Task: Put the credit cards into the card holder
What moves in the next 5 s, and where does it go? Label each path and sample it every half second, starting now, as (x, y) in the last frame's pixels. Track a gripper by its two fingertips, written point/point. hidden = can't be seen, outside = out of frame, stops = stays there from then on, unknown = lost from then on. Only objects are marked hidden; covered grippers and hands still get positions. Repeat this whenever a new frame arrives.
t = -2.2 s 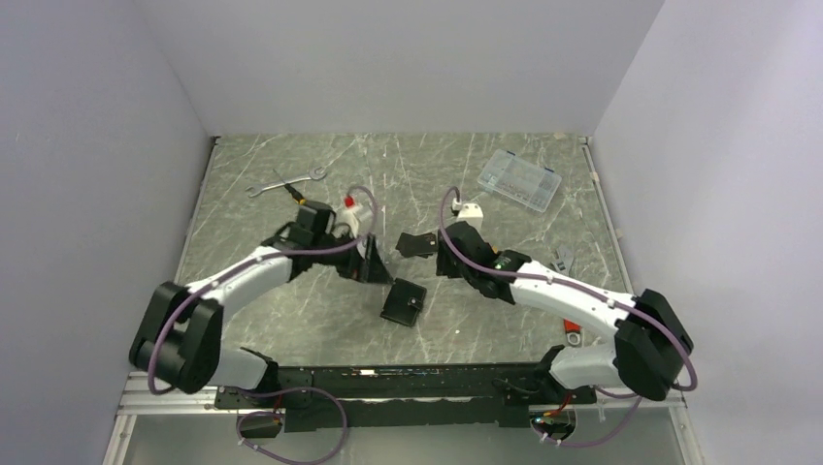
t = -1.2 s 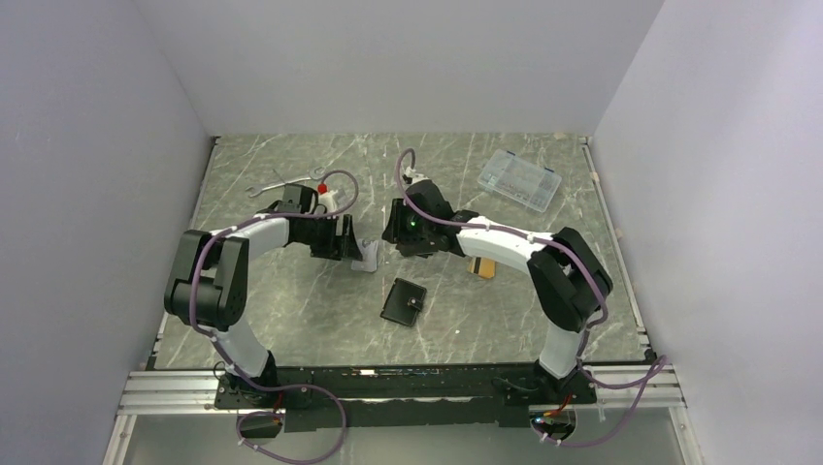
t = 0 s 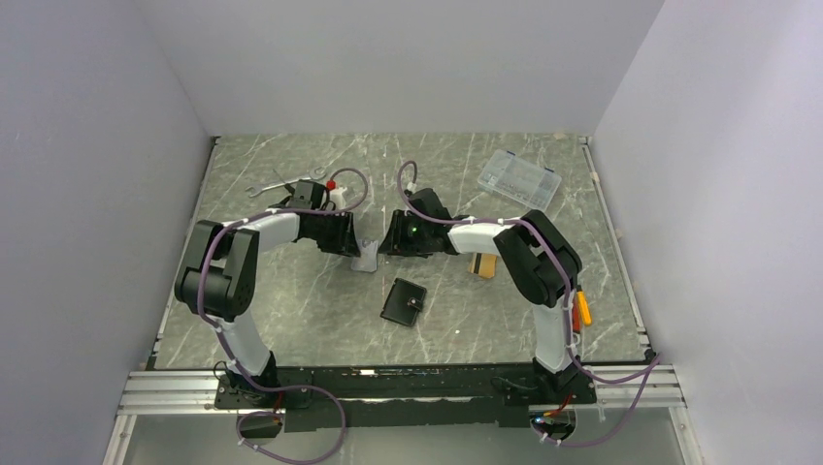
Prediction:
silver credit card: (365, 257) (363, 257) (361, 257) (360, 257) (359, 257) (358, 257) (358, 257) (361, 251) (361, 239) (360, 234) (357, 233)
robot's right gripper: (380, 250)/(387, 252) (373, 249)/(385, 252) (370, 249)/(382, 251) (373, 251)/(382, 254) (365, 253)/(373, 256) (362, 251)/(370, 255) (359, 254)/(362, 256) (365, 246)/(366, 246) (363, 233)/(363, 233) stops

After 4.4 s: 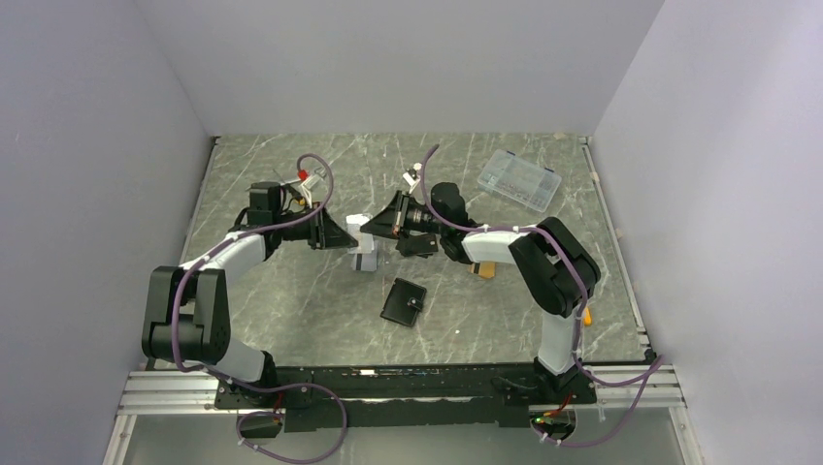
silver credit card: (360, 234) (358, 234) (349, 227) (341, 220) (338, 218) (338, 218) (340, 217) (346, 219) (352, 220) (351, 220) (356, 234)
robot's left gripper: (356, 242)/(357, 242) (352, 242)/(352, 242) (341, 235)/(341, 235) (331, 227)/(331, 227) (331, 225)/(331, 225) (331, 225)/(331, 225) (331, 224)/(331, 224) (340, 229)/(340, 229) stops
robot's right gripper: (360, 229)/(360, 229) (360, 229)/(360, 229) (364, 234)/(365, 235) (366, 239)/(366, 239) (370, 244)/(370, 244) (372, 247)/(378, 248) (374, 243)/(389, 244) (366, 212)/(385, 208) (364, 221)/(373, 219) (351, 222)/(352, 222) (354, 235)/(354, 235)

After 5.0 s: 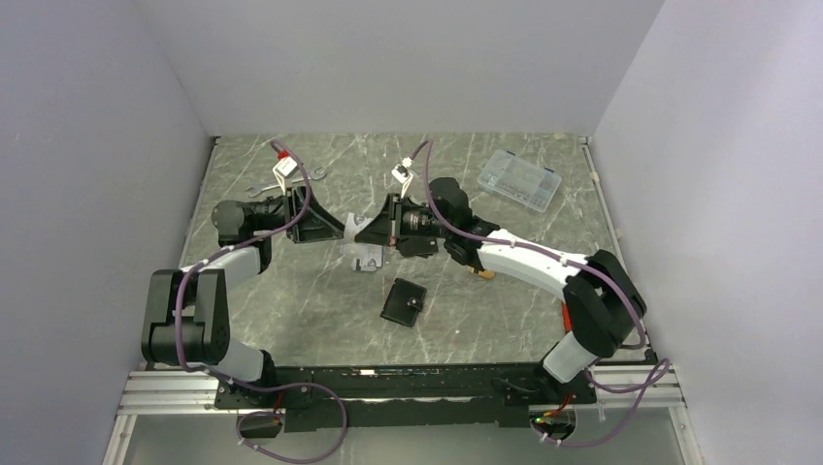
silver credit card: (356, 235) (397, 300) (419, 312) (429, 316) (433, 322) (434, 322) (435, 322) (435, 321) (436, 318) (436, 312) (431, 309)
robot's left gripper: (346, 229)/(342, 234) (352, 212)/(360, 230) (363, 262)/(374, 294) (389, 295)/(388, 324) (408, 293)/(408, 328) (420, 290)/(422, 326) (416, 275)/(420, 312) (398, 255)/(406, 288) (378, 262)/(383, 274) (380, 274)/(382, 281) (381, 276)/(383, 280)
robot's right gripper: (356, 237)/(356, 237) (401, 307)/(402, 307) (419, 312)/(419, 312) (428, 314)/(429, 314) (434, 320)/(435, 320) (436, 320)/(436, 320) (436, 321)/(436, 321) (436, 321)/(437, 321) (438, 319)/(438, 319) (437, 310)/(437, 310) (430, 309)/(430, 309)

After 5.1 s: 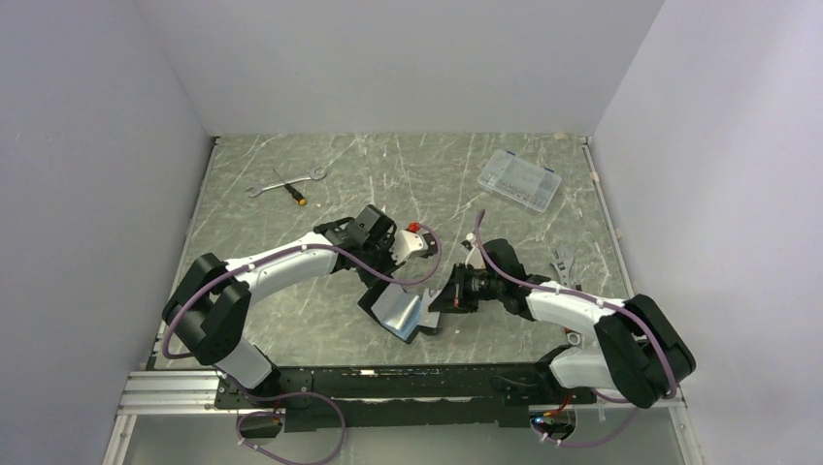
silver credit card: (430, 308) (428, 311) (427, 317) (420, 316) (410, 313) (399, 313) (396, 313) (410, 319) stops
black card holder: (395, 310) (392, 311) (392, 312) (394, 313) (395, 313) (399, 315) (405, 321) stops
robot's left gripper: (382, 276)/(383, 280) (382, 279)/(383, 281) (382, 282)/(383, 283) (383, 282)/(383, 283) (384, 283)/(385, 286) (384, 287)/(387, 295) (380, 300)/(383, 305) (376, 299)/(383, 309) (382, 306)/(391, 319) (388, 313)/(395, 323) (388, 316)/(389, 317)
robot's right gripper: (429, 307)/(430, 308) (428, 310)/(429, 310) (428, 316)/(428, 316) (430, 322)/(431, 322) (413, 322)/(413, 323) (397, 312)/(397, 312) (396, 312)/(396, 312) (411, 319)/(411, 319) (411, 322)/(412, 323) (408, 321)/(408, 321) (405, 319)/(406, 319)

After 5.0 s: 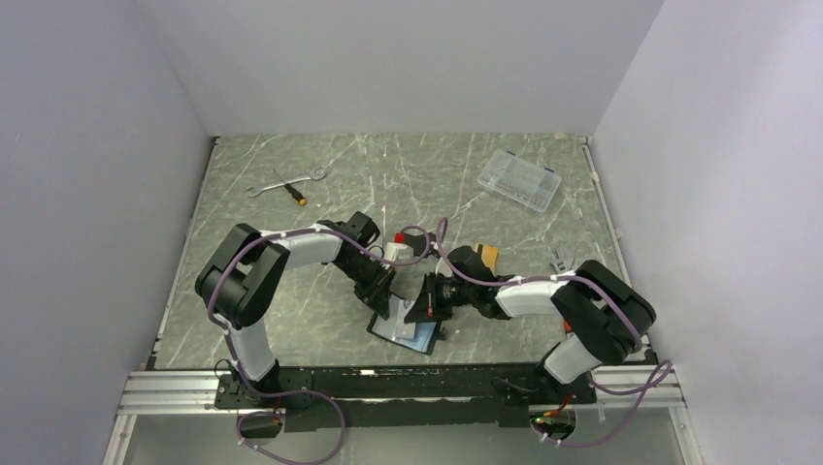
silver credit card: (405, 320) (418, 333) (431, 345) (433, 347) (430, 347) (428, 343) (432, 342) (426, 339) (420, 337) (415, 330) (409, 323)
robot's right gripper: (405, 319)/(406, 319) (425, 334)/(426, 334) (434, 347)/(435, 348) (433, 345)/(433, 345) (430, 346)/(430, 346) (428, 341)/(428, 342) (434, 342)/(434, 342) (428, 337)/(428, 337) (421, 336)/(421, 336) (414, 329)/(414, 329) (409, 324)/(409, 324)

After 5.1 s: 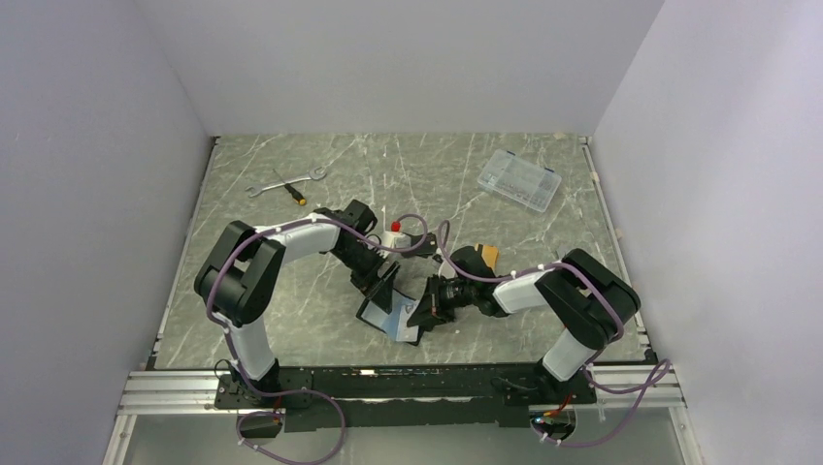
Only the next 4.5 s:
robot's left gripper: (379, 299)/(391, 311) (370, 269)/(384, 292) (391, 296)/(396, 326) (385, 298)/(391, 327) (385, 300)/(389, 313) (385, 300)/(388, 312) (376, 300)/(380, 313) (367, 280)/(377, 304) (351, 262)/(366, 283) (329, 211)/(355, 238)
robot's right gripper: (408, 323)/(408, 323) (407, 322)/(407, 322) (406, 322)/(407, 322) (407, 321)/(407, 321) (415, 329)/(415, 329) (414, 329)/(415, 330) (399, 319)/(400, 319) (392, 319)/(392, 319) (401, 326)/(401, 326) (403, 326)/(404, 327)

